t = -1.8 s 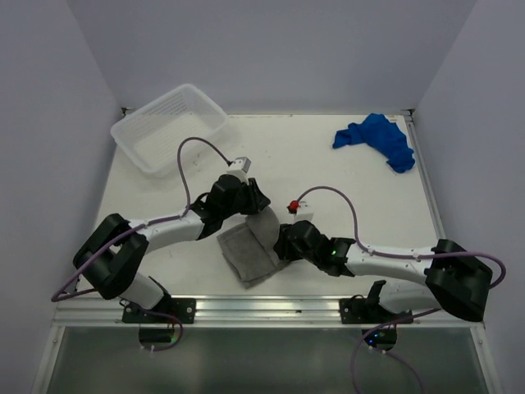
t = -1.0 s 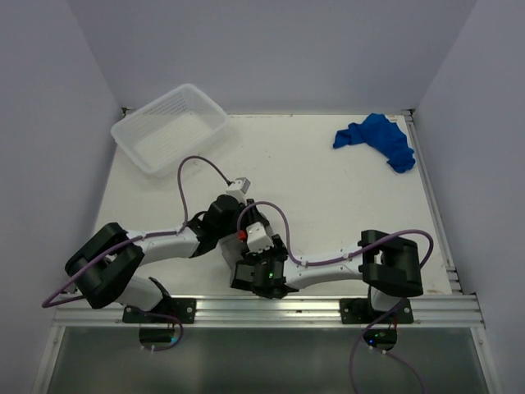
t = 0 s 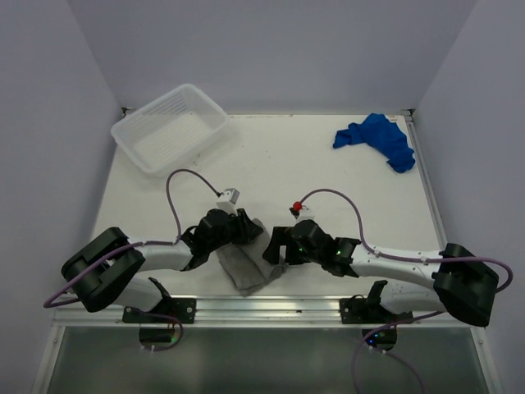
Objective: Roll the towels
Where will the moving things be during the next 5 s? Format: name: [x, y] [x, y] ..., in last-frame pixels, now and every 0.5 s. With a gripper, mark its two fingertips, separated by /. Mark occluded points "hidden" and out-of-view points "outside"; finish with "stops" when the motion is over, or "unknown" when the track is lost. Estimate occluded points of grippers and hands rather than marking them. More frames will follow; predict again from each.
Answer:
gray towel: [251, 258] [251, 258] [250, 254] [249, 259] [249, 262] [249, 262] [249, 262] [242, 257] [238, 258] [237, 263] [236, 267]
robot's left gripper: [257, 229]/[262, 229] [257, 228]/[263, 228] [254, 200]/[261, 200] [258, 227]/[264, 227] [254, 235]/[260, 235] [254, 235]/[259, 235] [253, 233]/[259, 233] [253, 194]/[260, 194] [241, 226]/[249, 226] [235, 237]/[242, 236] [232, 238]/[239, 237]
robot's right gripper: [264, 256]/[285, 254] [268, 258]/[275, 257] [269, 257]/[277, 253] [259, 259]/[268, 253] [251, 256]/[275, 242] [258, 260]/[279, 258] [258, 262]/[266, 261] [253, 262]/[262, 257] [245, 270]/[257, 261] [244, 274]/[264, 258] [248, 272]/[271, 260]

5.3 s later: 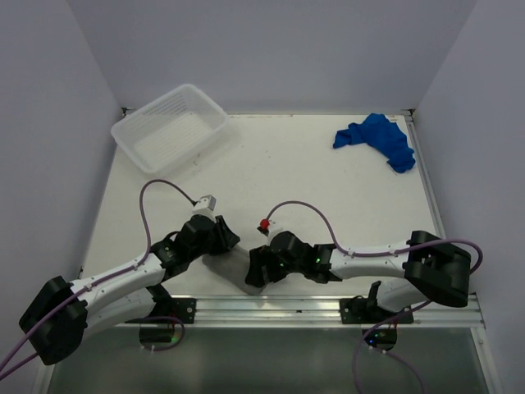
gray towel: [235, 268] [232, 268] [237, 250] [239, 240] [240, 238] [241, 237] [240, 237] [235, 228] [225, 188] [204, 137] [175, 119]
robot's left gripper: [231, 239]/[238, 238] [222, 226]/[238, 223] [219, 216]/[239, 208] [221, 243]/[242, 231] [226, 249]/[244, 238] [235, 245]/[241, 241] [234, 246]/[240, 242] [228, 236]/[234, 233] [219, 194]/[225, 191] [193, 132]/[199, 128] [168, 123]/[173, 119]
robot's right gripper: [246, 281]/[263, 273] [249, 282]/[258, 274] [249, 259]/[260, 253] [239, 258]/[251, 253] [239, 258]/[251, 253] [240, 258]/[252, 254] [239, 251]/[265, 242] [270, 247]/[297, 241] [280, 242]/[306, 237] [289, 226]/[317, 224] [285, 224]/[313, 221]

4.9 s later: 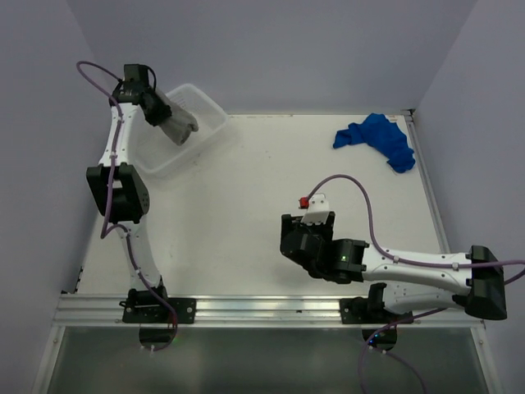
gray towel: [172, 117] [184, 124] stops
blue towel: [379, 140] [379, 140] [379, 140] [379, 140] [379, 140] [379, 140] [379, 140] [369, 143] [325, 155] [281, 166] [261, 193]
robot's left gripper: [166, 120]/[171, 116] [180, 133]/[184, 129] [185, 130]/[191, 123] [182, 132]/[196, 115] [168, 117]/[187, 100] [146, 128]/[171, 114] [180, 170]/[208, 166] [191, 170]/[219, 168] [188, 168]/[216, 167] [166, 160]/[196, 155] [169, 161]/[199, 156]
robot's right gripper: [285, 225]/[312, 223] [286, 219]/[313, 217] [277, 224]/[302, 221] [275, 221]/[300, 219] [276, 216]/[302, 215] [320, 163]/[337, 169] [324, 133]/[337, 136] [332, 143]/[341, 145] [336, 146]/[336, 146] [281, 132]/[281, 132] [329, 192]/[330, 192]

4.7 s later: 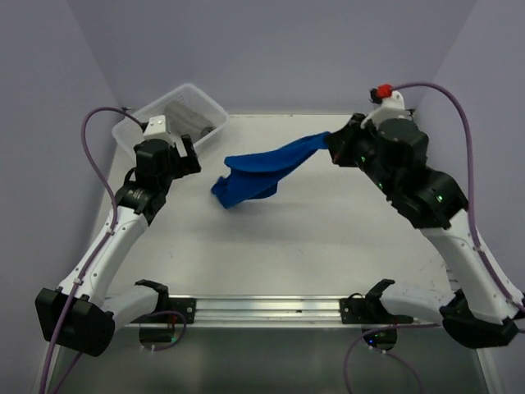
blue towel: [262, 171] [260, 208] [258, 246] [258, 245] [258, 245] [258, 244] [258, 241] [258, 238] [254, 228] [248, 216] [260, 186]
robot's left gripper: [165, 160]/[195, 155] [177, 163]/[206, 160] [200, 192]/[222, 188] [203, 213]/[215, 210] [203, 207]/[213, 205] [212, 202]/[212, 202] [210, 201]/[210, 201] [203, 210]/[212, 208] [200, 215]/[209, 213] [204, 210]/[204, 210] [155, 155]/[155, 155]
robot's right gripper: [324, 137]/[325, 137] [339, 208]/[339, 208] [351, 203]/[351, 203] [347, 198]/[347, 198] [343, 198]/[343, 198] [342, 192]/[342, 192] [334, 167]/[334, 167] [335, 175]/[335, 175] [336, 181]/[336, 181] [336, 183]/[336, 183] [347, 155]/[347, 156]

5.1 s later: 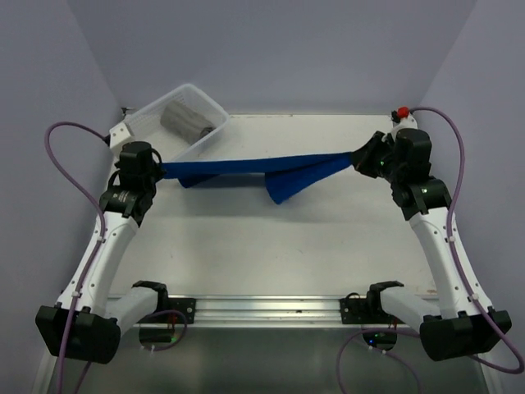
blue towel: [269, 172] [259, 188] [258, 192] [259, 205] [259, 220] [259, 210] [261, 212] [262, 216] [260, 221] [260, 225] [259, 227]
robot's left gripper: [150, 165]/[150, 165] [154, 168]/[154, 168] [146, 157]/[146, 157] [133, 167]/[133, 167] [162, 174]/[162, 174] [171, 164]/[171, 164] [172, 173]/[172, 173] [169, 182]/[169, 182] [166, 191]/[166, 191] [165, 200]/[165, 200] [166, 208]/[166, 208]
robot's right gripper: [351, 155]/[351, 155] [357, 170]/[357, 170] [363, 176]/[364, 176] [368, 192]/[368, 192] [354, 193]/[354, 193] [349, 183]/[350, 183] [354, 184]/[354, 184] [355, 195]/[355, 195] [352, 209]/[353, 209] [351, 220]/[351, 221] [349, 229]/[350, 229]

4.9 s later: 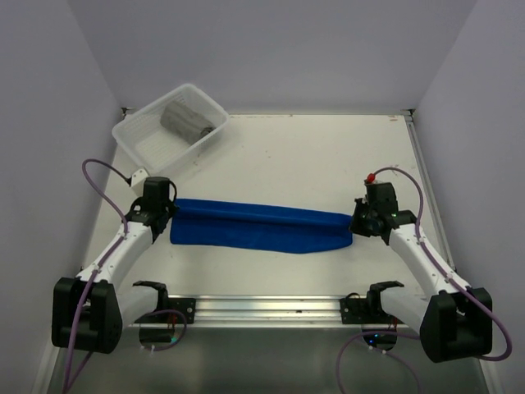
robot's left gripper: [165, 208]/[165, 208] [165, 216]/[166, 216] [162, 220]/[166, 217] [163, 215]/[169, 211] [167, 200]/[174, 195] [168, 204]/[176, 200] [171, 206]/[176, 204] [171, 206]/[176, 203] [169, 202]/[176, 199] [167, 200]/[175, 196] [168, 198]/[175, 194]
robot's right gripper: [349, 228]/[350, 228] [347, 231]/[350, 232] [346, 230]/[351, 232] [342, 230]/[349, 232] [345, 217]/[354, 220] [347, 215]/[355, 218] [348, 212]/[355, 215] [348, 208]/[355, 211] [348, 205]/[355, 208] [349, 214]/[354, 216] [348, 215]/[354, 217]

